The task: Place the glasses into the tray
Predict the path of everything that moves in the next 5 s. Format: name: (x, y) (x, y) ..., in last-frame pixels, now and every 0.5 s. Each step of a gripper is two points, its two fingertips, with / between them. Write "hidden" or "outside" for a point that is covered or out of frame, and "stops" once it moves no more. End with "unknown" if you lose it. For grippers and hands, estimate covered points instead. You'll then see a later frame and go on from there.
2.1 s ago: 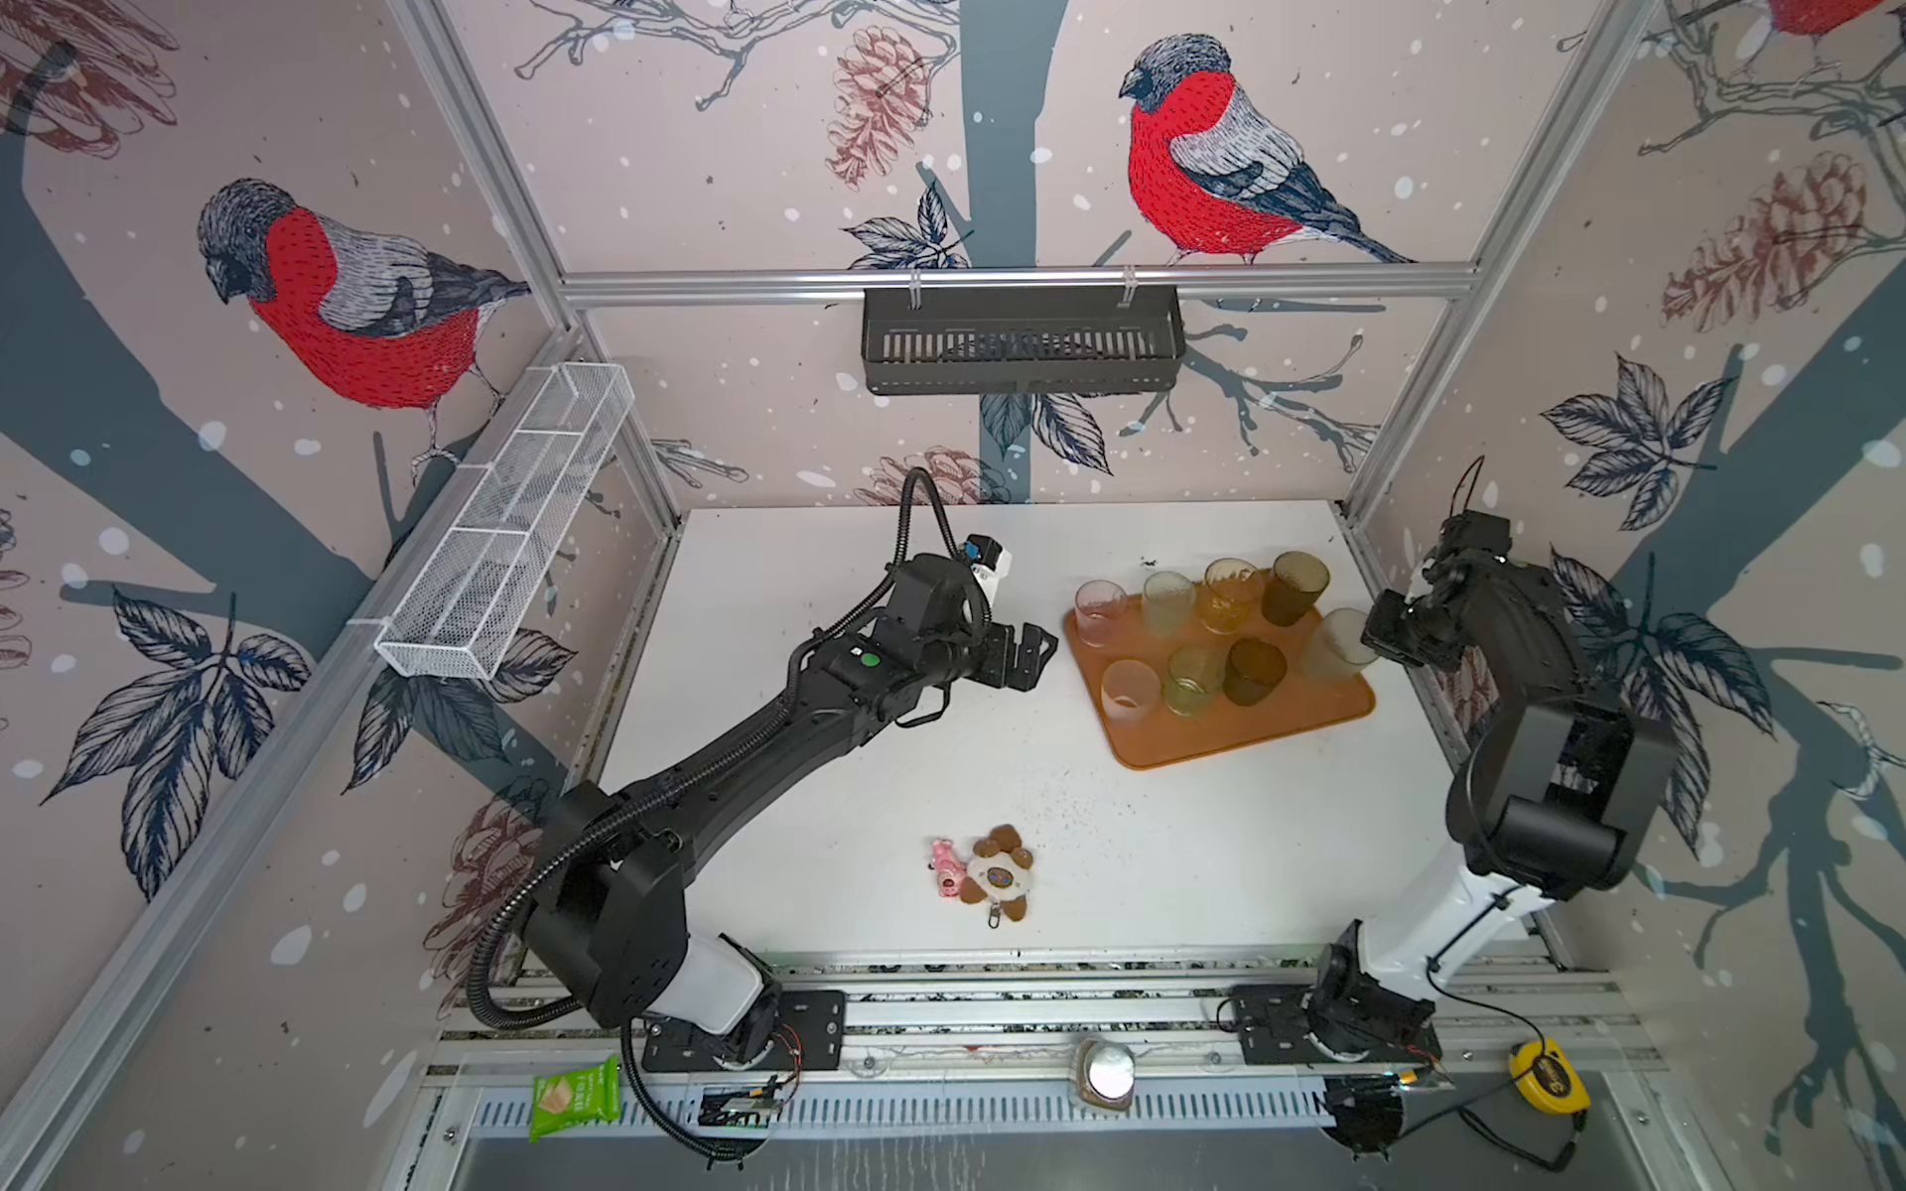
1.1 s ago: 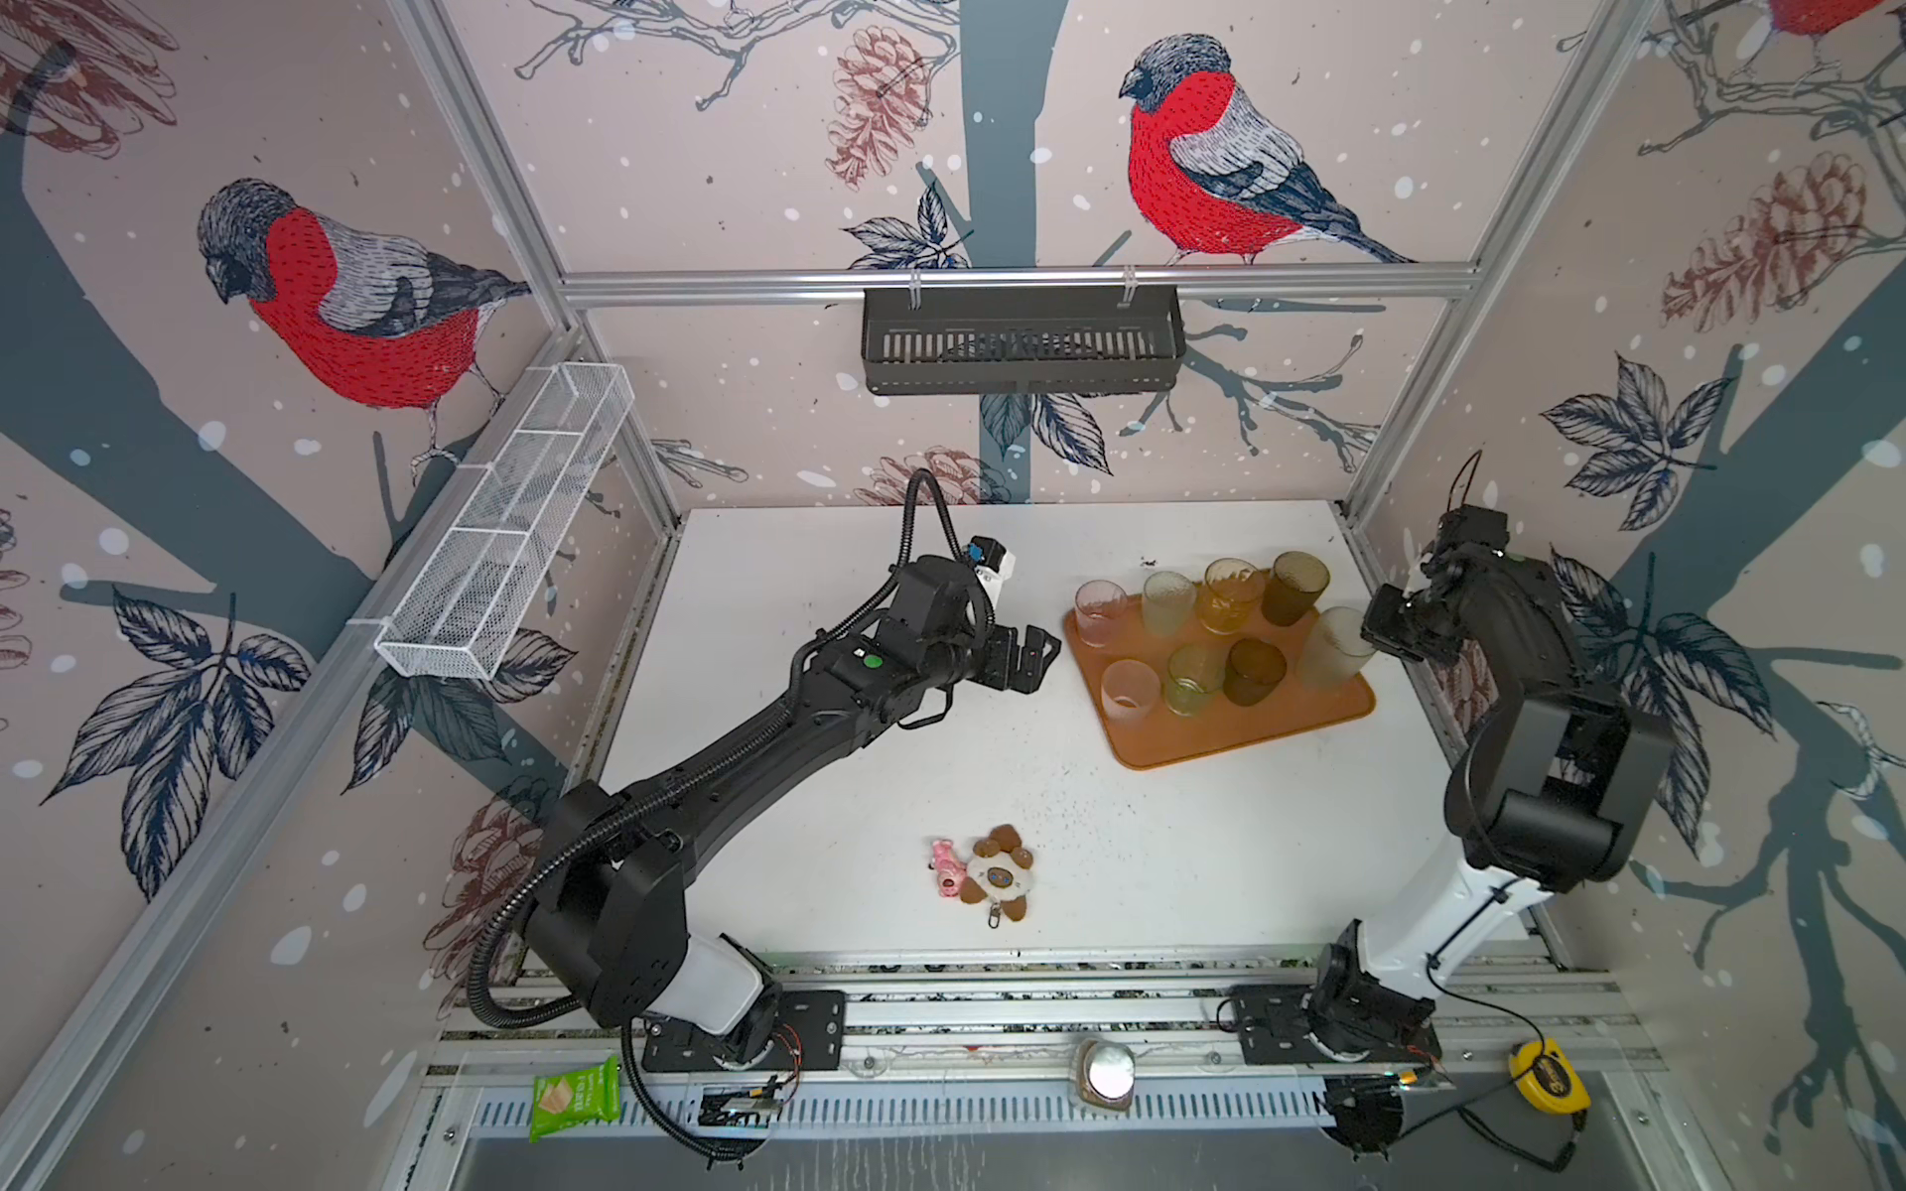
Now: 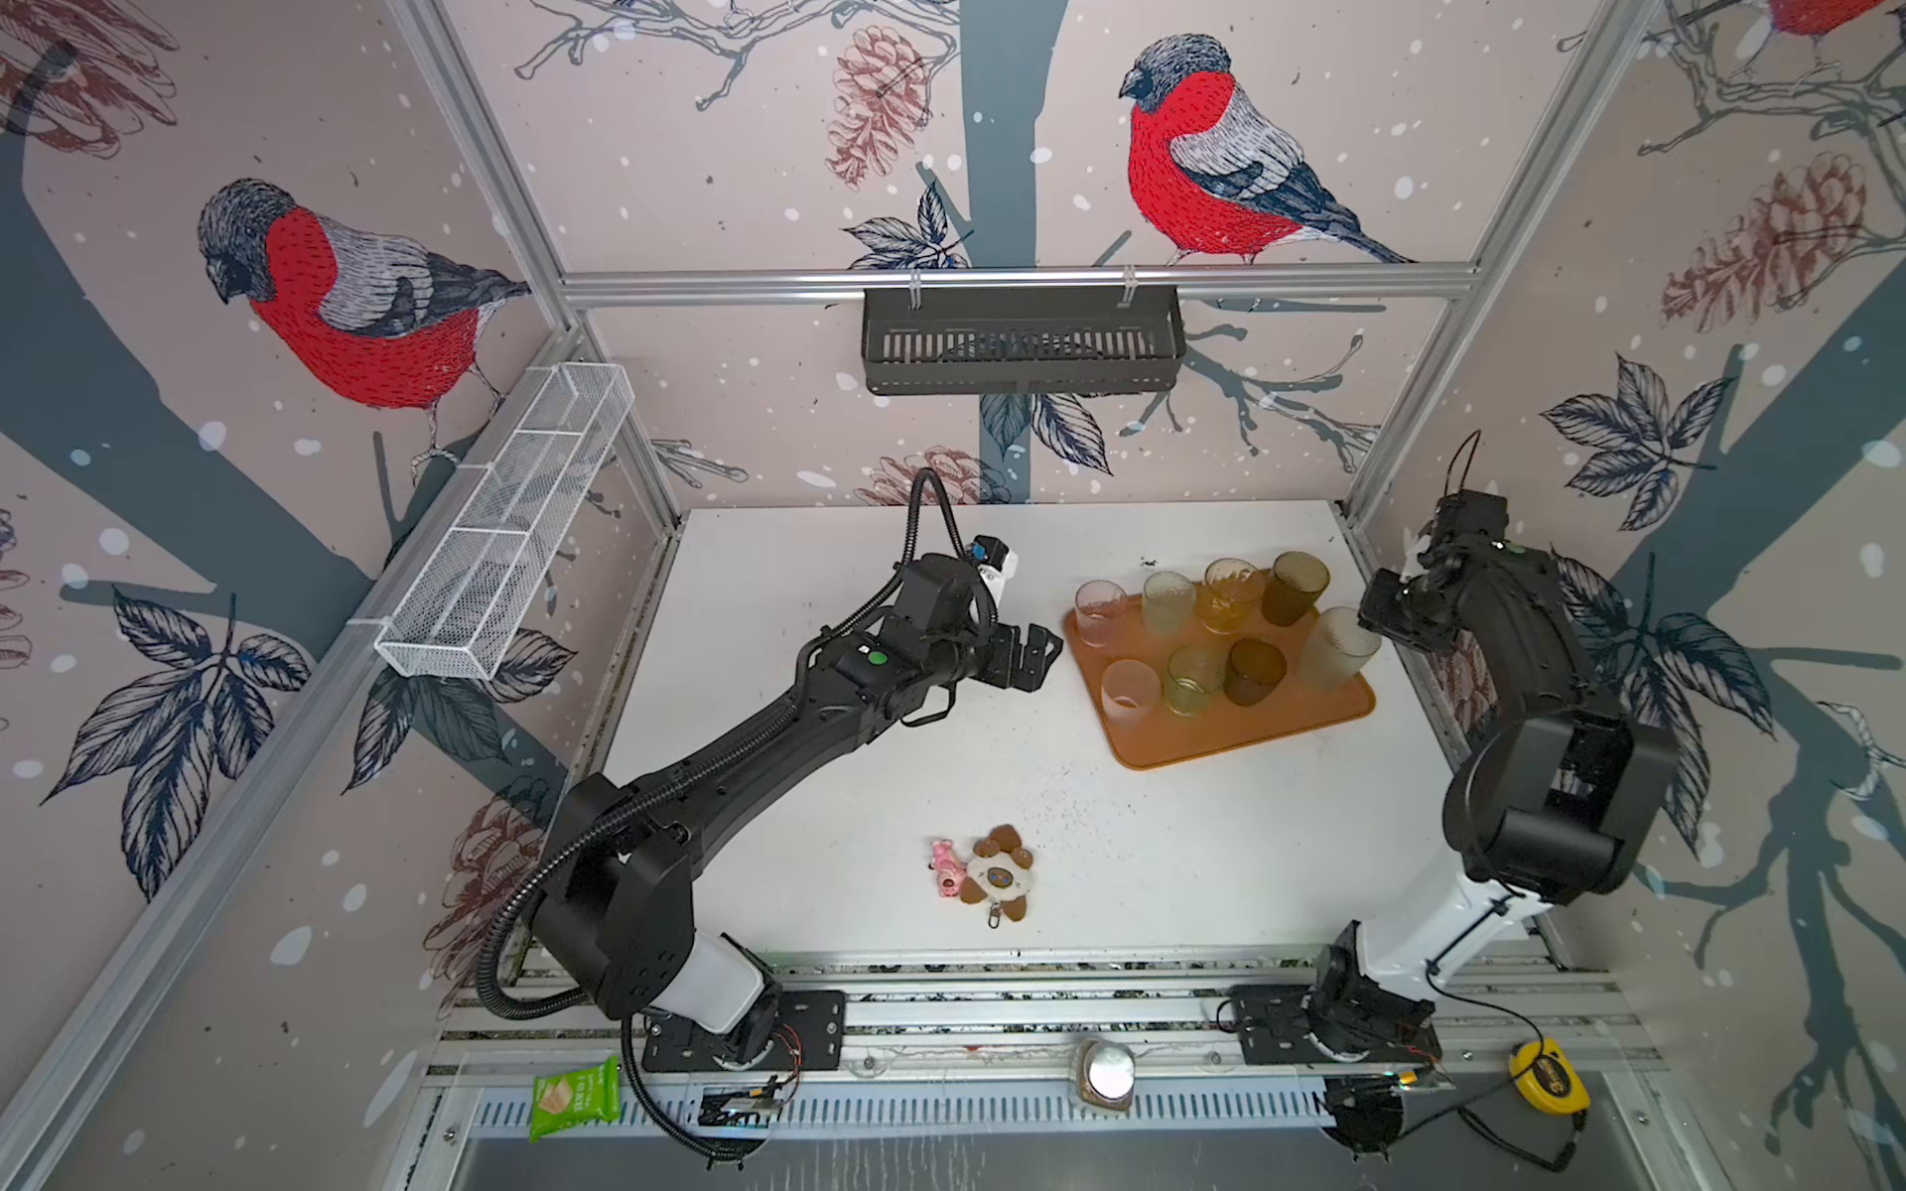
robot's left gripper: (995, 627)/(1060, 646) (1000, 621)/(1064, 638) (999, 621)/(1056, 629) (1025, 648)/(1068, 644) (1052, 659)/(1086, 651) (1061, 674)/(1089, 665) (1068, 676)/(1089, 668) (1078, 679)/(1094, 672) (1085, 674)/(1092, 671) (1086, 673)/(1091, 671) (1060, 673)/(1063, 671)
robot's right gripper: (1359, 620)/(1388, 633) (1355, 596)/(1391, 611) (1356, 590)/(1397, 606) (1329, 584)/(1386, 599) (1293, 587)/(1361, 597) (1261, 589)/(1333, 599) stops

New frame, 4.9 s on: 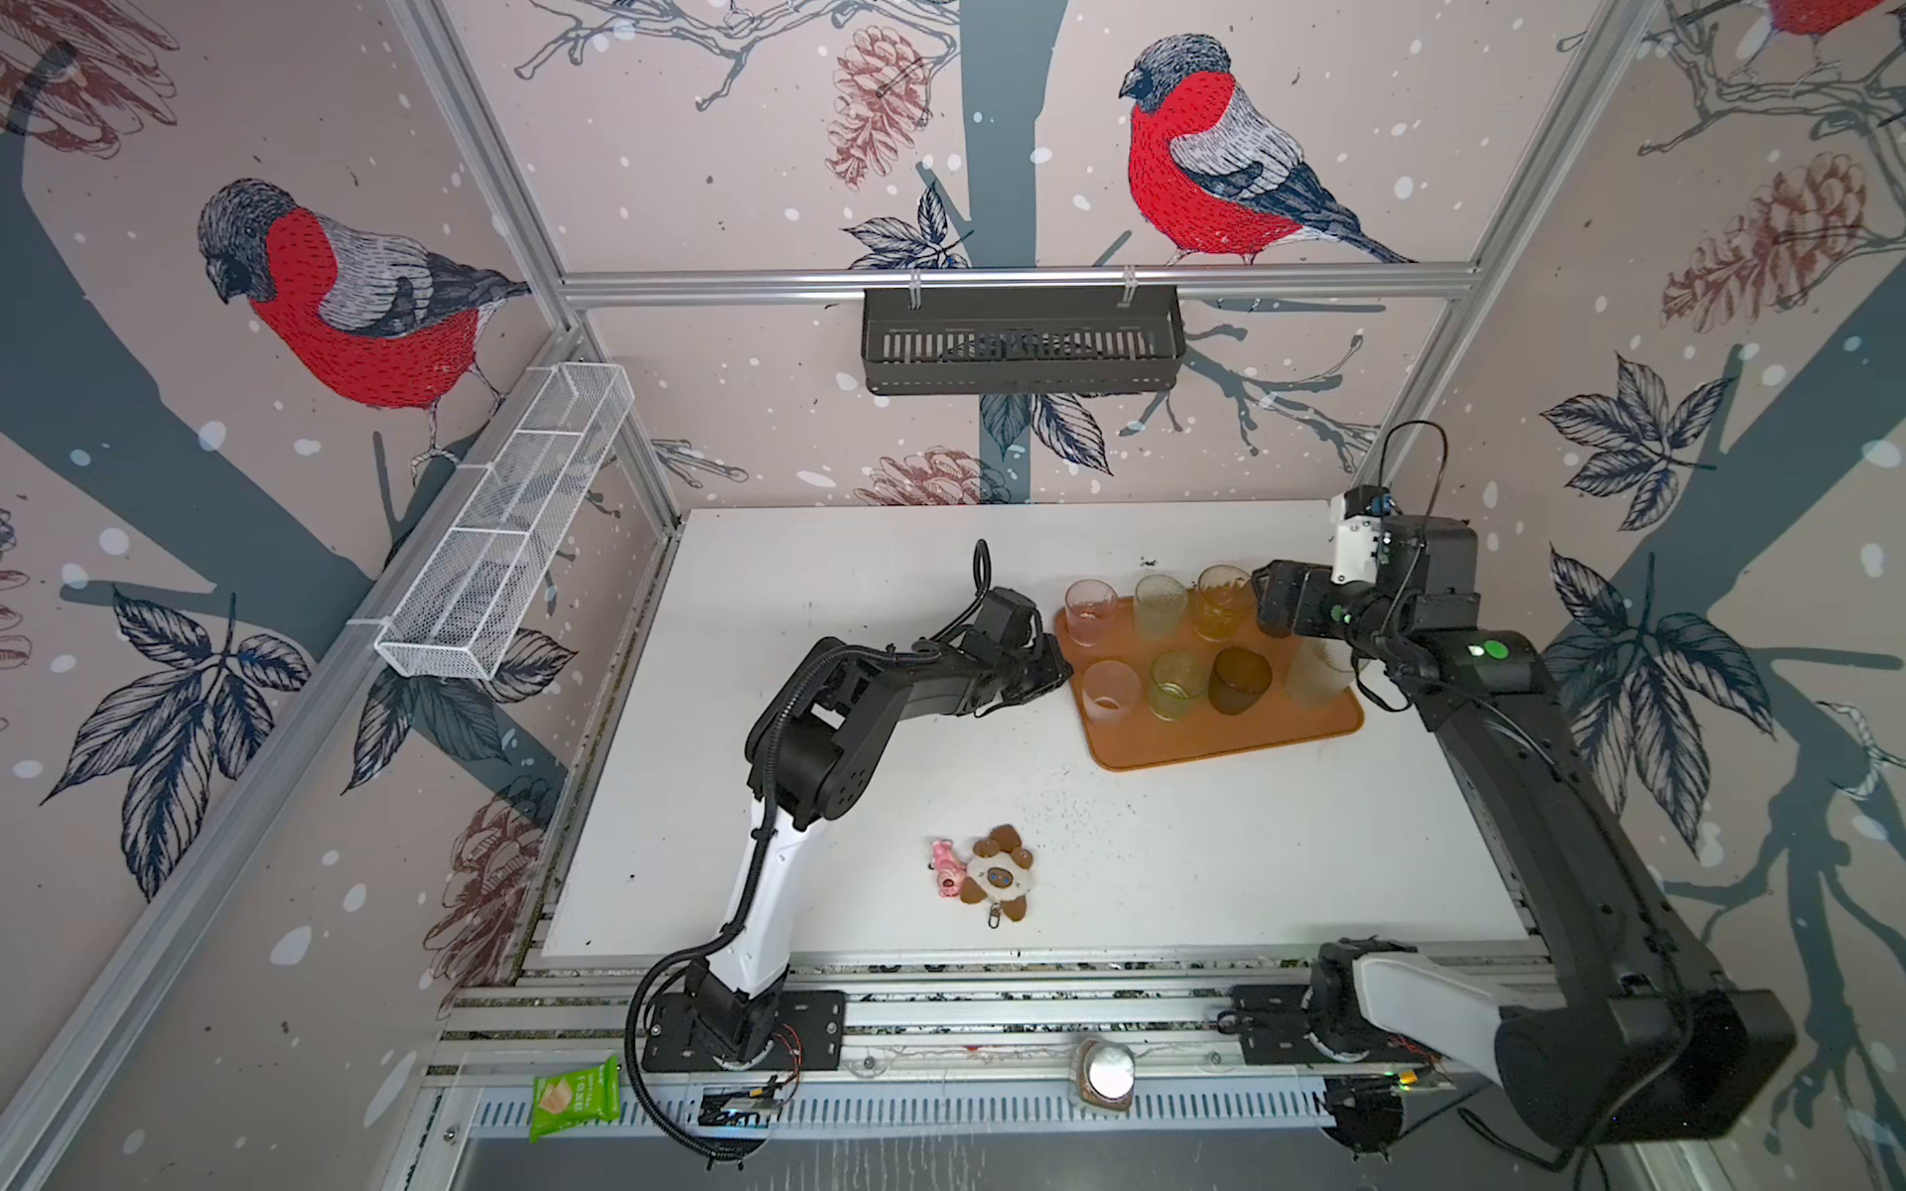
orange tray: (1203, 679) (1166, 683) (1126, 689) (1083, 694) (1057, 695) stops
tall pink glass: (1090, 613) (1053, 613) (1017, 613) (979, 613) (952, 615) stops
pale green frosted glass: (1158, 607) (1122, 612) (1085, 616) (1048, 617) (1023, 620) stops
amber glass: (1221, 598) (1187, 612) (1151, 618) (1113, 622) (1086, 623) stops
tall dark brown glass: (1287, 598) (1253, 616) (1220, 626) (1185, 631) (1158, 631) stops
short pink glass: (1111, 691) (1057, 693) (1010, 691) (967, 691) (938, 693) stops
short green glass: (1176, 685) (1125, 691) (1077, 694) (1033, 697) (1007, 698) stops
short dark brown glass: (1239, 679) (1191, 693) (1143, 700) (1098, 703) (1072, 703) stops
white frosted glass: (1328, 661) (1284, 682) (1239, 696) (1196, 702) (1167, 701) stops
robot's left gripper: (1068, 672)/(1072, 670) (1025, 670)/(1028, 669) (983, 666)/(986, 665) (945, 666)/(947, 665) (921, 669)/(923, 668) (915, 673)/(922, 669) (890, 655)/(907, 646) (831, 660)/(888, 636) (766, 675)/(834, 648) (699, 704)/(772, 669) (697, 701)/(773, 676)
robot's right gripper: (1255, 577)/(1330, 586) (1252, 573)/(1328, 582) (1243, 564)/(1319, 571) (1237, 560)/(1313, 568) (1241, 558)/(1318, 567) (1240, 558)/(1317, 569) (1250, 559)/(1331, 571) (1326, 583)/(1408, 613) (1375, 628)/(1448, 677) (1347, 668)/(1422, 707) (1308, 674)/(1383, 703)

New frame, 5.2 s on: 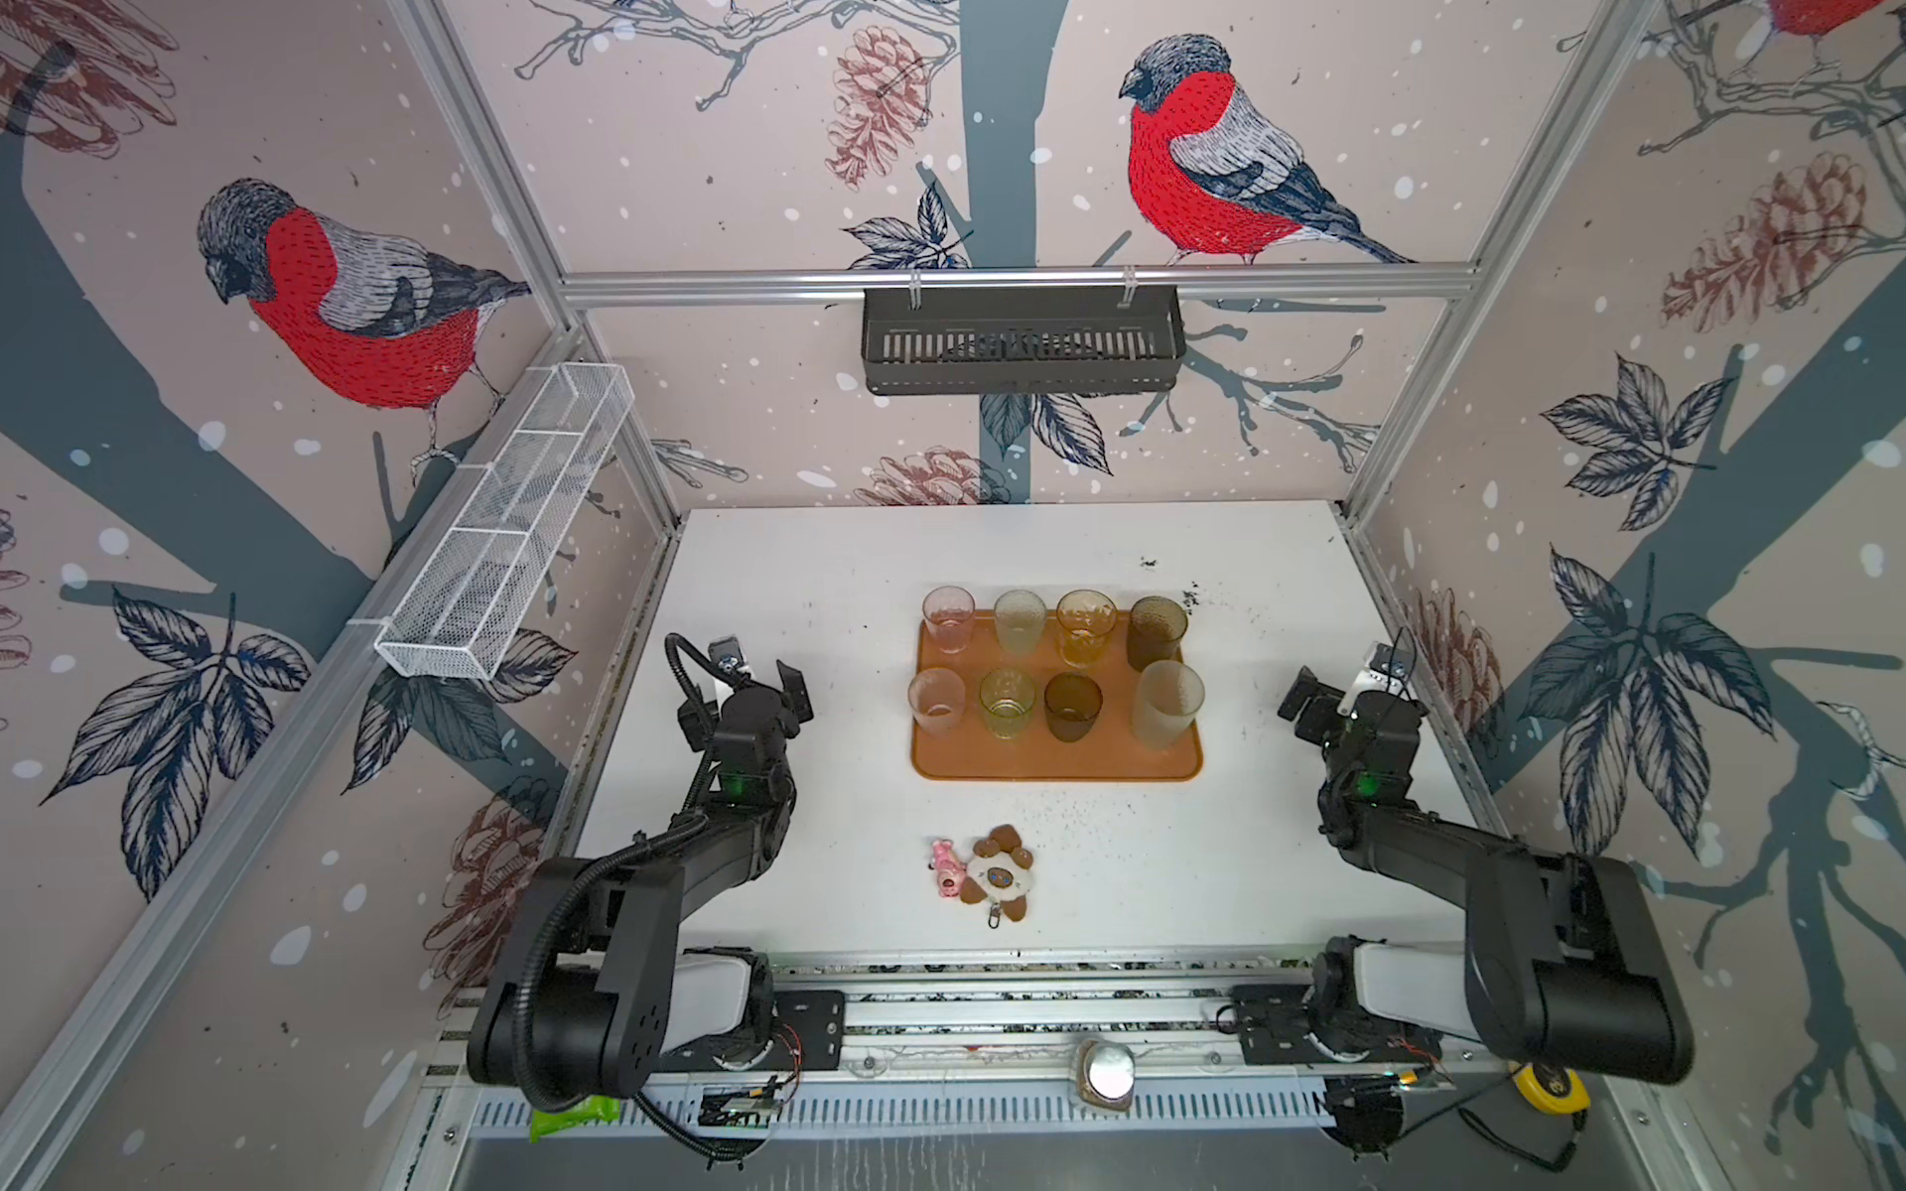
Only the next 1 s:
robot's right gripper: (1304, 672)/(1379, 700) (1306, 664)/(1380, 692) (1278, 652)/(1351, 672)

